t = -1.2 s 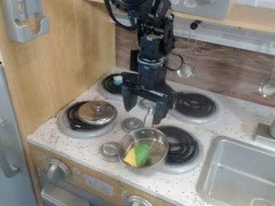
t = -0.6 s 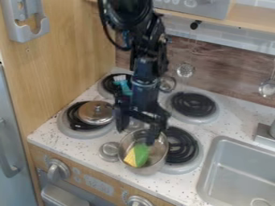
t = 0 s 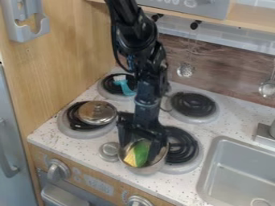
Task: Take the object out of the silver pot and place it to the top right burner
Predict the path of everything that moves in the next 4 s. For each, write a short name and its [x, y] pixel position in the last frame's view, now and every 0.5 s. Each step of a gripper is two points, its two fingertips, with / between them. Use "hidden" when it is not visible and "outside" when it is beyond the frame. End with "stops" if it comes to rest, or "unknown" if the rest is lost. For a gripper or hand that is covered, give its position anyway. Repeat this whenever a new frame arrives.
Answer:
yellow and green toy corn: [137, 156] [138, 153] [144, 141] [149, 128] [161, 118] [175, 108] [185, 101] [189, 99] [192, 98]
black robot gripper: [123, 147]/[150, 161] [129, 148]/[155, 160] [135, 135]/[158, 145] [141, 122]/[161, 131] [154, 112]/[173, 121] [168, 104]/[186, 111] [178, 97]/[196, 105] [176, 96]/[197, 103] [172, 90]/[197, 98]

